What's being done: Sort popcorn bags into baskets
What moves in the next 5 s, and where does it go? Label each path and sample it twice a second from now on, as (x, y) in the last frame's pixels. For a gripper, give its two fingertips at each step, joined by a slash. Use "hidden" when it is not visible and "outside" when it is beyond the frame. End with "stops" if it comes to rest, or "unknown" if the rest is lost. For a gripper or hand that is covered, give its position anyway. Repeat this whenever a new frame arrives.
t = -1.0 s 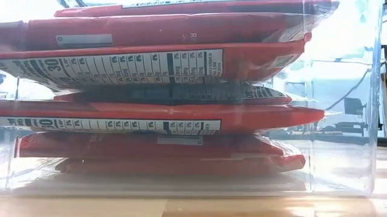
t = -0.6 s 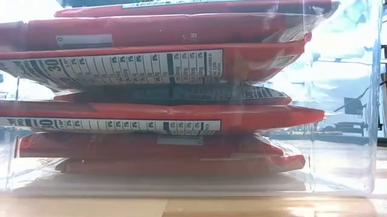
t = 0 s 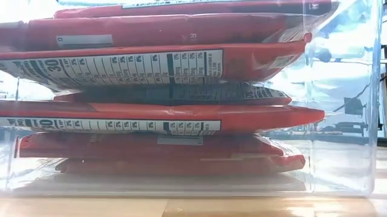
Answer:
red popcorn bag: hidden hidden hidden (227, 2) (195, 2) (187, 2) stops
robot's left gripper: outside outside outside outside outside outside outside outside outside (49, 34)/(21, 11) (49, 34)/(21, 11)
robot's right gripper: (280, 68)/(281, 69) (288, 67)/(289, 68) (294, 67)/(295, 68) (293, 66)/(295, 69) (288, 60)/(291, 66) outside outside (316, 26)/(311, 35) (313, 50)/(308, 58) stops

